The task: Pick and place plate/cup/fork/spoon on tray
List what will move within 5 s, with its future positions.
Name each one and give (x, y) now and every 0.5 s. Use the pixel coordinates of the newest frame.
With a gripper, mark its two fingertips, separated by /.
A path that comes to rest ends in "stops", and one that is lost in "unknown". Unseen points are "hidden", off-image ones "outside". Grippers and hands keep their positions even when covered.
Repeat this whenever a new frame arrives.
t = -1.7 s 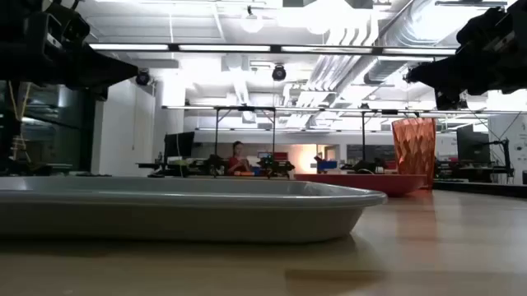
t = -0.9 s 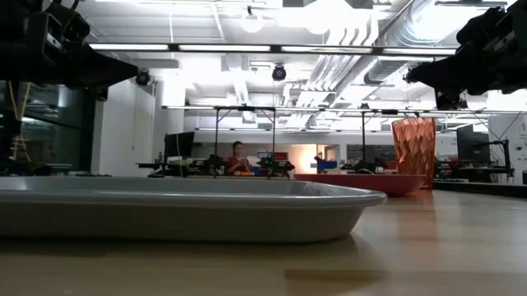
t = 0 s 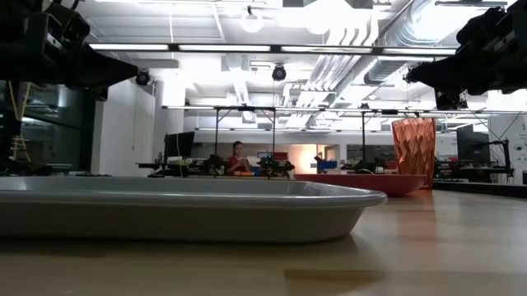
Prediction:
robot's left gripper: (138, 72)/(138, 72) (138, 72)/(138, 72) (138, 72)/(138, 72) (138, 72)/(138, 72) (138, 72)/(138, 72) (138, 72)/(138, 72) (138, 72)/(138, 72) (138, 72)/(138, 71) (144, 46)/(144, 46) (134, 131)/(141, 132) (132, 167)/(142, 169)

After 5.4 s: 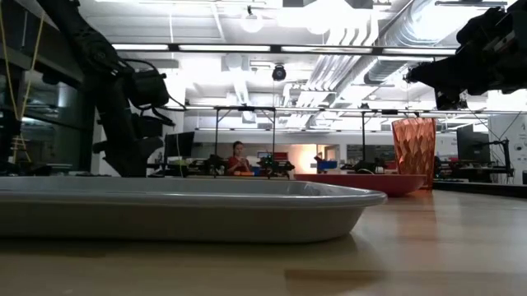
spoon with wooden handle: hidden hidden hidden hidden hidden hidden hidden hidden (207, 121) (217, 107) (235, 84)
robot's left gripper: (132, 182)/(141, 184) (138, 180)/(146, 182) (144, 173)/(152, 175) (146, 170)/(154, 170) (141, 171)/(149, 174) (143, 181)/(151, 185) (143, 176)/(149, 180) (149, 176)/(149, 176) (185, 124)/(185, 124) (201, 2)/(201, 2) outside

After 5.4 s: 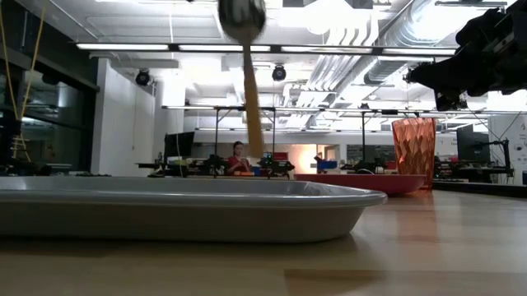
gray metal tray: (177, 209) (177, 209) (177, 209) (177, 209) (177, 209) (177, 209) (177, 209) (179, 209) (190, 208) (204, 208) (218, 208)
spoon with wooden handle: (249, 67) (253, 144) (234, 180) (215, 192) (214, 192) (212, 192) (208, 192) (211, 192) (229, 192) (237, 192) (245, 192)
robot's left gripper: outside (239, 109)/(239, 109) (224, 163)/(224, 163) (228, 143)/(222, 146) (102, 173)/(98, 173) (128, 189)/(128, 189) (174, 182)/(174, 182) (148, 167)/(148, 167) (147, 198)/(147, 198) (180, 192)/(180, 192) (212, 200)/(212, 200)

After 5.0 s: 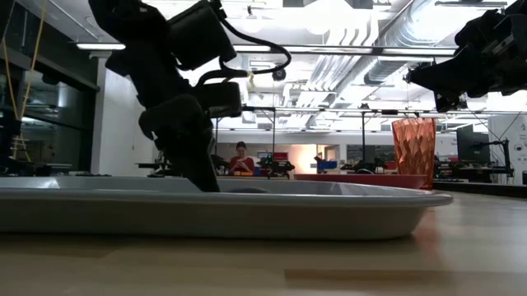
gray metal tray: (219, 208) (218, 208) (218, 208) (229, 208) (233, 208) stops
spoon with wooden handle: (245, 192) (249, 192) (249, 192) (262, 192) stops
robot's left gripper: (213, 198)/(213, 198) (228, 192)/(228, 192) (245, 180)/(245, 180) (228, 196)/(228, 196) (251, 188)/(251, 188) (262, 148)/(262, 148) (208, 18)/(208, 18) outside stops
robot's right gripper: (409, 79)/(409, 79) (409, 79)/(409, 79) (409, 79)/(409, 79) (409, 79)/(409, 79) (409, 78)/(409, 79) (409, 78)/(409, 78) (409, 78)/(409, 78) outside outside (523, 57)/(523, 57) outside

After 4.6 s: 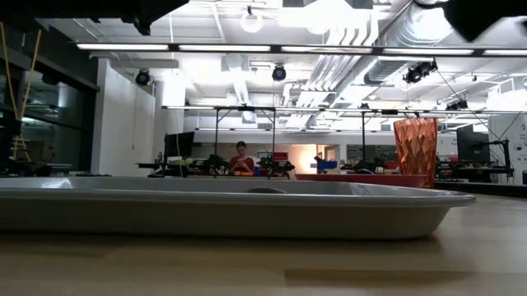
fork with brown handle: hidden hidden hidden hidden hidden hidden (332, 88) (330, 152) (318, 180) (311, 189) (310, 190)
robot's left gripper: outside outside outside (189, 3)/(189, 3) outside outside outside stops
robot's right gripper: outside outside outside outside outside (432, 80)/(432, 80) (318, 90)/(318, 90) (333, 151)/(333, 151) (322, 181)/(322, 181) (323, 188)/(312, 188) (332, 149)/(331, 149)

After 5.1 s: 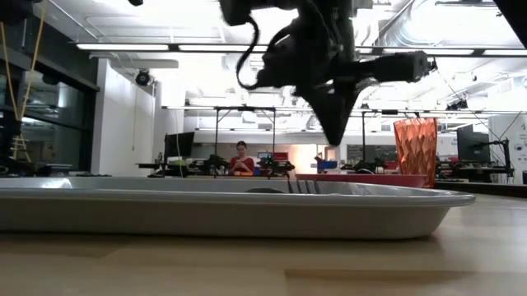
fork with brown handle: (310, 190) (310, 190) (310, 190) (310, 190) (310, 190) (310, 190) (314, 187) (327, 188) (343, 190) (324, 190) (307, 190)
robot's right gripper: (338, 144)/(337, 144) (345, 175)/(345, 175) (338, 192)/(338, 192) (333, 190)/(333, 190) (327, 189)/(327, 189) (330, 191)/(330, 191) (331, 196)/(331, 196) (306, 193)/(306, 193) stops

